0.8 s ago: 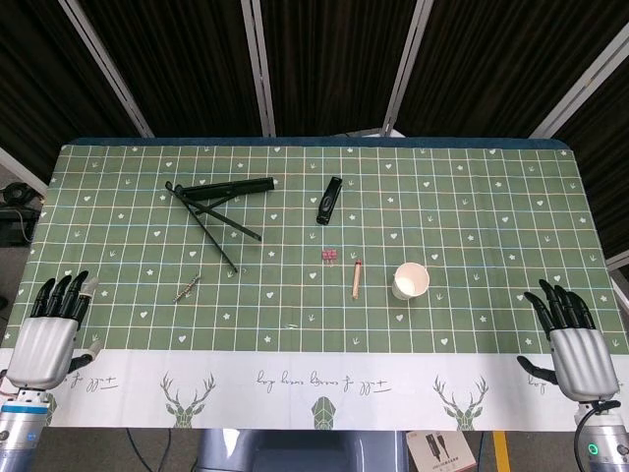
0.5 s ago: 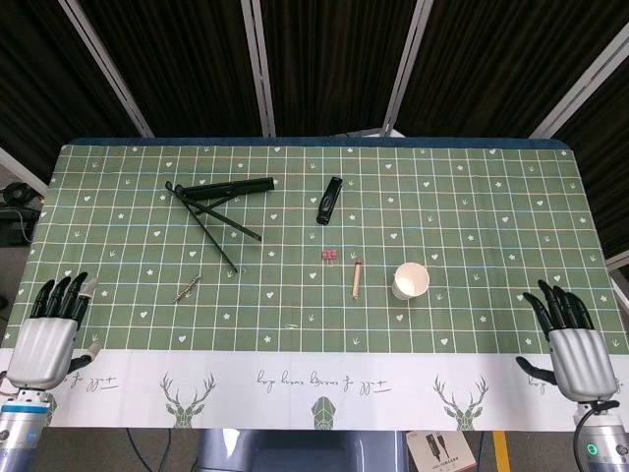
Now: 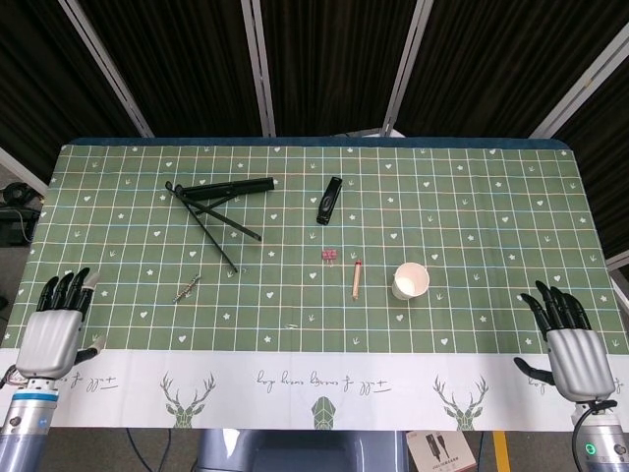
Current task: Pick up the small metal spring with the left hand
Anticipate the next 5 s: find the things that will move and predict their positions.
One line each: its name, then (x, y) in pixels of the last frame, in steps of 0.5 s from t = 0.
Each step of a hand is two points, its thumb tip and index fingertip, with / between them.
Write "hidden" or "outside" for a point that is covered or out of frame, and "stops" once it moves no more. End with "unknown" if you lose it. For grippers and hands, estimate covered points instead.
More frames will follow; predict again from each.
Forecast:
left hand: (102, 339)/(96, 274) (135, 318)/(126, 258) (162, 305)/(156, 252) (177, 303)/(172, 252) (180, 303)/(178, 253) (171, 297)/(169, 250) (171, 296)/(167, 257) (164, 299)/(161, 270) (169, 298)/(165, 275) stops

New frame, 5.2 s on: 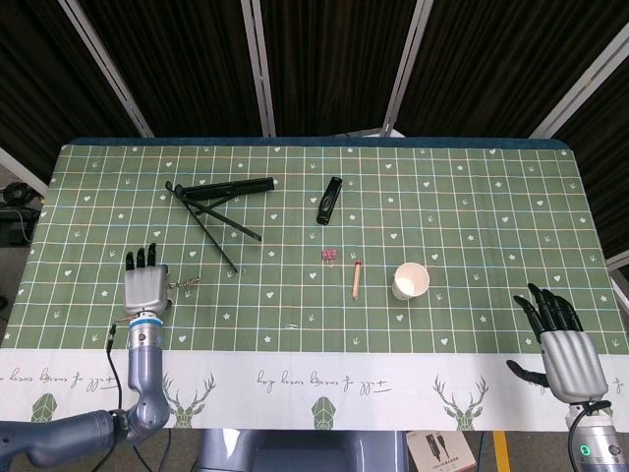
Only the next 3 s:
small metal spring: (183, 284) (188, 271) (207, 277) (221, 276) hidden hidden hidden
left hand: (168, 292)/(165, 275) (173, 278)/(175, 262) (197, 280)/(205, 265) (225, 286)/(239, 272) (261, 299)/(275, 287) (282, 313)/(295, 303) (284, 320)/(297, 312)

